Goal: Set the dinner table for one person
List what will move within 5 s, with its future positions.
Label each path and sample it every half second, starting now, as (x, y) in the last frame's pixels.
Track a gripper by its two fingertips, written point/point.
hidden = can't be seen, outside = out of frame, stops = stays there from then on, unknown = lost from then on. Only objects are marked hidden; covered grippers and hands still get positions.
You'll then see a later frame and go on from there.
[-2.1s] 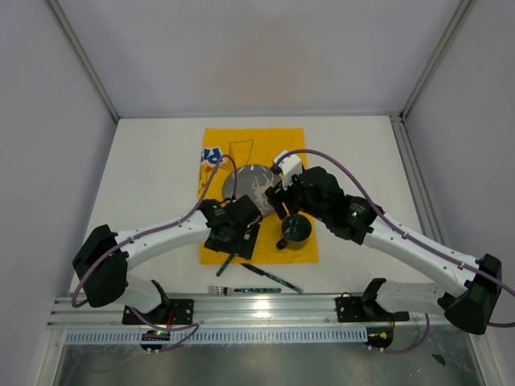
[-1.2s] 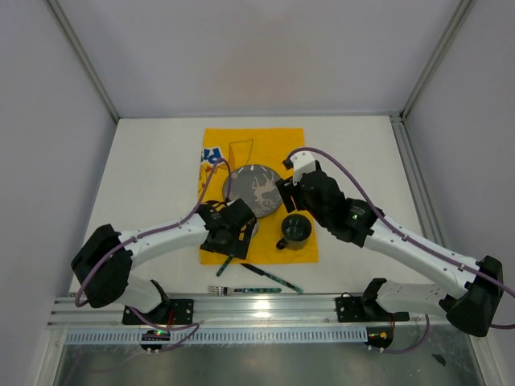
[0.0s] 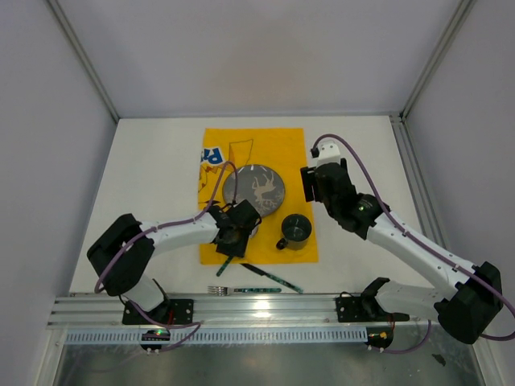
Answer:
green-handled spoon: (237, 249) (236, 248) (237, 245) (243, 235) (242, 233) (245, 243) (245, 243) (245, 239) stops
robot's left gripper: (229, 253)/(240, 256) (235, 256)/(235, 256) (233, 247)/(234, 247) (238, 238)/(238, 239) (237, 238)/(237, 239) (239, 249)/(240, 250) (237, 244)/(237, 245) (238, 242)/(240, 244) (231, 232)/(244, 246) (224, 221)/(241, 234) (211, 231)/(232, 237)

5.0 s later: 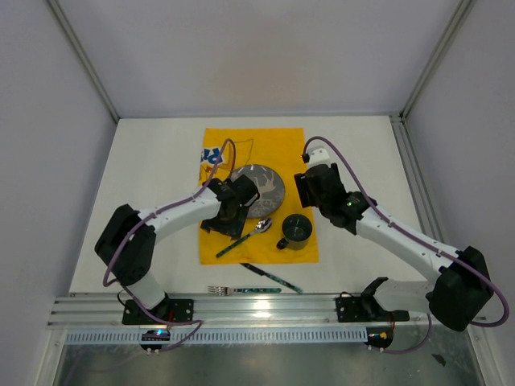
robot's left gripper: (211, 232)/(231, 238) (206, 242)/(226, 246) (205, 246)/(225, 249) (206, 248)/(226, 251) (202, 249)/(221, 252) (204, 251)/(222, 253) (205, 251)/(224, 254) (206, 243)/(224, 246) (206, 242)/(223, 245) (201, 238)/(218, 241) (194, 234)/(212, 237)

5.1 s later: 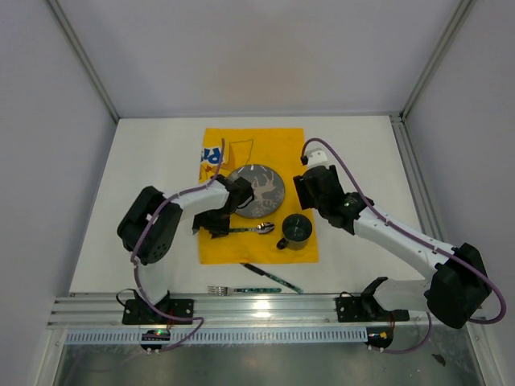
robot's left gripper: (194, 232)/(211, 236) (197, 230)/(215, 232) (198, 228)/(220, 226) (202, 220)/(225, 218) (203, 208)/(227, 206) (197, 196)/(222, 193) (194, 196)/(220, 192) (188, 198)/(214, 193) (184, 198)/(210, 193) (178, 199)/(205, 194) (177, 198)/(203, 193)
robot's right gripper: (306, 194)/(327, 188) (306, 195)/(327, 188) (294, 200)/(315, 191) (275, 249)/(289, 231) (273, 285)/(286, 265) (270, 289)/(283, 271) (278, 288)/(288, 273) (279, 282)/(285, 273) (279, 286)/(285, 276) (280, 285)/(282, 280) (279, 283)/(280, 281)

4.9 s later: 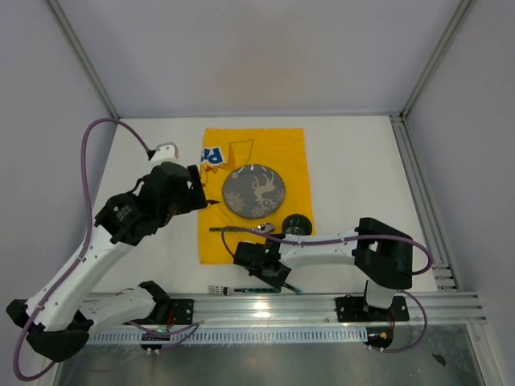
green-handled knife: (270, 277) (268, 275) (266, 259) (265, 243) (265, 222) (279, 178) (287, 163) (274, 173) (273, 173) (272, 172) (265, 173)
robot's left gripper: (177, 198)/(203, 193) (179, 198)/(205, 193) (188, 191)/(215, 188) (189, 180)/(216, 177) (184, 186)/(210, 180) (184, 200)/(208, 192) (191, 203)/(213, 195) (218, 200)/(239, 200) (245, 203)/(263, 208) (244, 202)/(262, 209) (240, 199)/(257, 205)
robot's right gripper: (279, 284)/(282, 280) (277, 281)/(278, 279) (281, 281)/(281, 279) (280, 276)/(281, 274) (270, 231)/(272, 230) (279, 196)/(282, 196) (280, 181)/(282, 181) (266, 186)/(268, 187) (265, 186)/(267, 187) (266, 182)/(267, 184) (257, 186)/(259, 188)

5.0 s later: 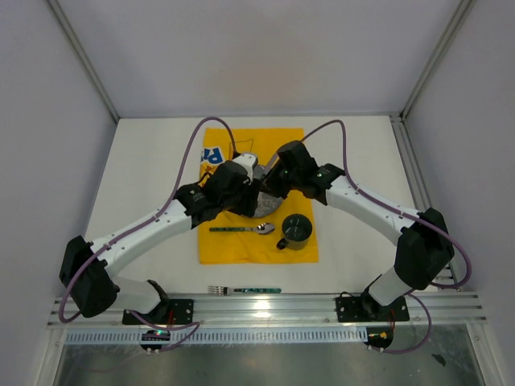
green-handled knife: (265, 173) (264, 173) (264, 173) (265, 175) (258, 181) (248, 188) (239, 195) (231, 192) (236, 190) (247, 183) (244, 181)
robot's left gripper: (241, 199)/(256, 205) (244, 201)/(254, 204) (249, 204)/(251, 204) (251, 206)/(252, 206) (250, 208)/(251, 209) (249, 207)/(251, 208) (242, 202)/(243, 202) (235, 188)/(237, 189) (241, 193)/(242, 193) (252, 188)/(254, 189) (246, 187)/(248, 188)
robot's right gripper: (257, 187)/(258, 188) (255, 189)/(256, 190) (255, 189)/(257, 191) (256, 191)/(258, 193) (252, 190)/(263, 198) (256, 190)/(267, 196) (273, 173)/(287, 176) (272, 187)/(284, 181) (273, 198)/(282, 186) (257, 195)/(265, 181) (257, 190)/(258, 188)

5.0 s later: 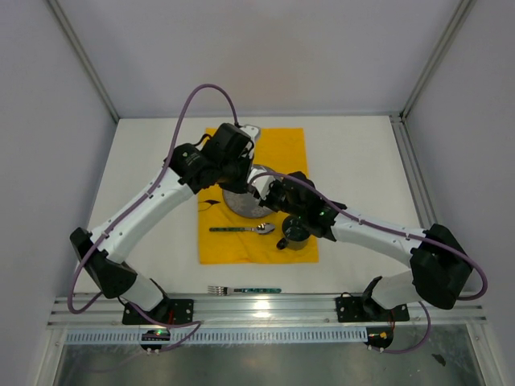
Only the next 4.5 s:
green-handled knife: (243, 181) (244, 180) (248, 180) (255, 174) (263, 165) (261, 167) (257, 163) (252, 159) (245, 172) (245, 173)
robot's left gripper: (247, 187)/(248, 188) (248, 187)/(249, 187) (251, 190)/(253, 191) (253, 189)/(255, 190) (253, 199)/(254, 200) (251, 201)/(253, 201) (250, 190)/(252, 191) (243, 189)/(244, 190) (235, 205)/(237, 206) (236, 204)/(238, 205)
robot's right gripper: (257, 191)/(259, 188) (259, 190)/(262, 185) (258, 201)/(265, 190) (258, 200)/(264, 191) (258, 173)/(267, 164) (257, 175)/(269, 162) (266, 168)/(292, 149) (277, 154)/(306, 147) (263, 159)/(285, 169) (256, 157)/(266, 177)

